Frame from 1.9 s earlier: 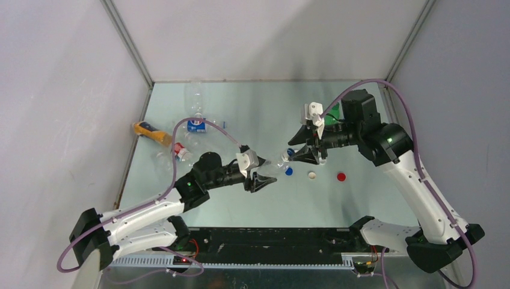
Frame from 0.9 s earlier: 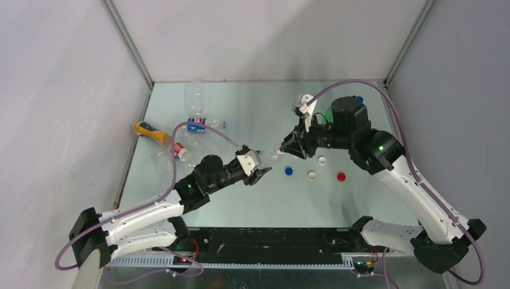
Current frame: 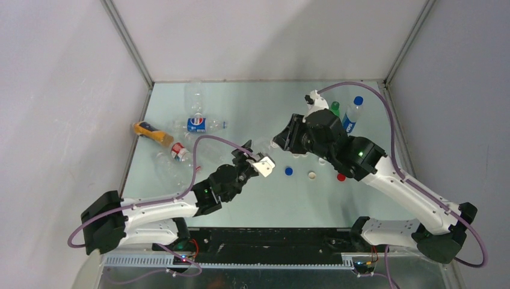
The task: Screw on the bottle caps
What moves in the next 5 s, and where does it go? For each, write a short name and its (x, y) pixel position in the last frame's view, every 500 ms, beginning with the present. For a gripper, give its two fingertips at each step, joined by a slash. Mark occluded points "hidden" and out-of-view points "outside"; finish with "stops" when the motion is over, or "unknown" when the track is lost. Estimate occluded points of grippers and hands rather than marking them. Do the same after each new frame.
clear plastic bottle: (257, 153) (257, 153) (260, 161) (264, 168) (266, 173) (265, 170) (259, 163) (254, 160) (255, 167) (257, 178) (255, 177)
white cap with blue top: (275, 144) (274, 144) (278, 151) (283, 158) (285, 163) (283, 161) (279, 154) (274, 150) (276, 160) (279, 178) (277, 178)
robot's left gripper: (253, 142)/(263, 152) (255, 143)/(265, 153) (258, 154)/(266, 165) (268, 168)/(271, 181) (269, 173)/(271, 186) (268, 173)/(270, 186) (259, 154)/(266, 167) (250, 148)/(259, 159) (255, 163)/(257, 177) (257, 175)/(256, 190) (258, 176)/(257, 191)
robot's right gripper: (276, 139)/(282, 140) (268, 143)/(287, 145) (285, 144)/(301, 131) (289, 167)/(291, 145) (286, 171)/(285, 155) (283, 167)/(283, 159) (279, 150)/(284, 147) (271, 149)/(291, 145) (293, 174)/(298, 144) (290, 186)/(286, 165) (284, 186)/(280, 172)

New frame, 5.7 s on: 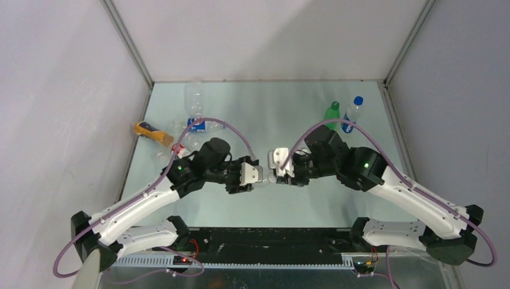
clear plastic bottle: (253, 176) (255, 176) (258, 177) (259, 178) (258, 178) (251, 174) (244, 164) (249, 159) (257, 172) stops
white cap with blue top: (273, 177) (276, 176) (281, 177) (282, 179) (280, 180) (273, 172) (264, 158) (270, 153) (278, 171) (275, 175) (274, 170)
robot's left gripper: (254, 173)/(254, 188) (246, 158)/(250, 172) (255, 162)/(257, 177) (259, 175)/(259, 191) (260, 176)/(259, 191) (252, 166)/(253, 180) (238, 151)/(243, 164) (246, 153)/(250, 167) (256, 170)/(256, 184) (257, 172)/(256, 187) (254, 167)/(254, 182)
robot's right gripper: (276, 181)/(276, 172) (268, 165)/(275, 163) (285, 178)/(290, 154) (290, 193)/(286, 172) (285, 188)/(282, 174) (275, 176)/(277, 168) (262, 158)/(268, 159) (277, 167)/(284, 146) (281, 185)/(280, 164) (278, 182)/(277, 170) (274, 173)/(275, 168)

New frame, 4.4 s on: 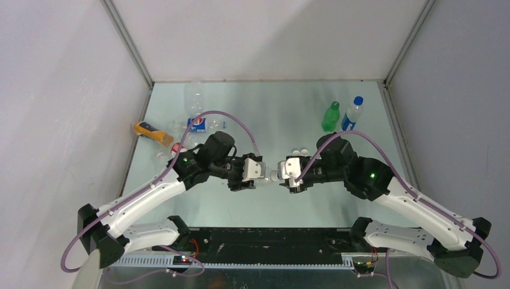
clear plastic bottle: (256, 174) (253, 173) (257, 163) (260, 155) (259, 150) (257, 150) (262, 169) (265, 173) (264, 168) (262, 164) (265, 160)
white cap with blue top: (276, 176) (273, 173) (277, 159) (278, 147) (277, 142) (274, 141) (284, 164) (286, 170) (283, 162) (280, 154) (278, 145)
robot's left gripper: (257, 172)/(256, 187) (255, 170)/(254, 185) (254, 156)/(260, 169) (256, 146)/(265, 157) (255, 140)/(265, 147) (247, 139)/(256, 149) (262, 163)/(264, 177) (264, 168)/(265, 183) (262, 169)/(264, 183) (260, 160)/(265, 173) (265, 153)/(272, 165)
robot's right gripper: (279, 183)/(278, 169) (275, 175)/(275, 171) (276, 162)/(280, 161) (281, 146)/(286, 145) (282, 140)/(287, 142) (291, 145)/(306, 131) (289, 165)/(290, 147) (284, 179)/(282, 165) (282, 175)/(282, 167) (273, 161)/(283, 152) (278, 147)/(293, 133)

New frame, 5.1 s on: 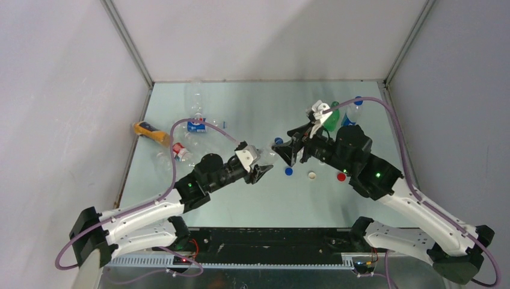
clear plastic bottle: (265, 159) (273, 152) (297, 132) (308, 119) stops
white cap with blue top: (278, 142) (282, 135) (301, 117) hidden hidden hidden (313, 105) stops
clear plastic bottle: (204, 148) (204, 148) (204, 148) (204, 148) (204, 148) (204, 148) (204, 148) (205, 148) (206, 148) (209, 150) (222, 160)
robot's left gripper: (265, 153)/(273, 165) (265, 152)/(273, 163) (244, 146)/(264, 160) (236, 165)/(256, 174) (239, 169)/(257, 179) (240, 171)/(258, 181) (236, 164)/(255, 172) (204, 146)/(226, 140) (193, 152)/(210, 140) (201, 154)/(213, 144) (219, 162)/(231, 158)
robot's right gripper: (273, 145)/(287, 132) (272, 141)/(276, 137) (301, 115)/(307, 111) (311, 108)/(318, 106) (310, 107)/(316, 105) (305, 111)/(321, 106) (310, 113)/(334, 110) (320, 128)/(344, 123) (317, 138)/(340, 132) (318, 141)/(341, 135) (318, 153)/(341, 150)

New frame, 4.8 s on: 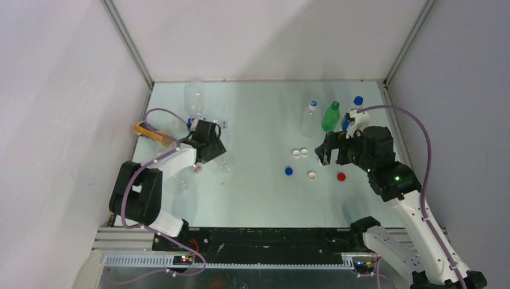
clear plastic bottle: (215, 154) (237, 171) (238, 175) stops
white cap with blue top: (322, 160) (322, 160) (322, 160) hidden hidden (295, 149) (281, 160) (277, 161) (274, 161) hidden hidden
robot's left gripper: (213, 157)/(223, 151) (234, 176)/(248, 177) (225, 173)/(246, 175) (222, 162)/(243, 165) (226, 158)/(246, 163) (246, 141)/(260, 161) (272, 142)/(278, 168) (280, 152)/(282, 170) (278, 157)/(279, 165) (271, 156)/(275, 161) (278, 177)/(283, 180)
robot's right gripper: (317, 149)/(340, 144) (317, 165)/(336, 168) (328, 158)/(334, 162) (326, 159)/(330, 162) (326, 164)/(326, 164) (310, 149)/(310, 149) (283, 155)/(283, 155) (278, 156)/(278, 156) (280, 159)/(284, 153) (313, 151)/(333, 151) (325, 164)/(347, 164)

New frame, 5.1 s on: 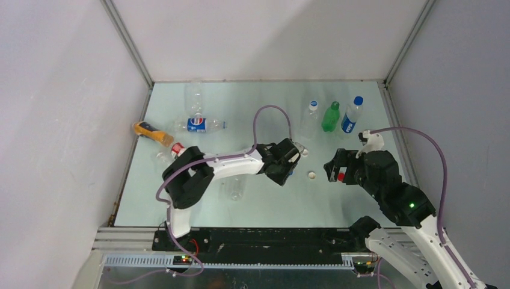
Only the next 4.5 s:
clear plastic bottle: (234, 176) (234, 176) (232, 172) (228, 163) (224, 154) (219, 145) (215, 142) (221, 146) (240, 157) (257, 164)
robot's left gripper: (279, 179)/(284, 183) (272, 173)/(289, 184) (231, 168)/(253, 172) (229, 176)/(249, 178) (233, 173)/(245, 174) (215, 149)/(228, 152) (210, 148)/(222, 154) (216, 149)/(228, 157) (236, 154)/(245, 166) (258, 163)/(261, 177)
robot's right gripper: (325, 165)/(348, 164) (325, 166)/(348, 164) (312, 170)/(334, 165) (298, 175)/(319, 167) (288, 181)/(308, 171) (278, 184)/(293, 174) (274, 185)/(284, 178) (276, 185)/(281, 181) (282, 170)/(287, 166) (299, 162)/(303, 155)

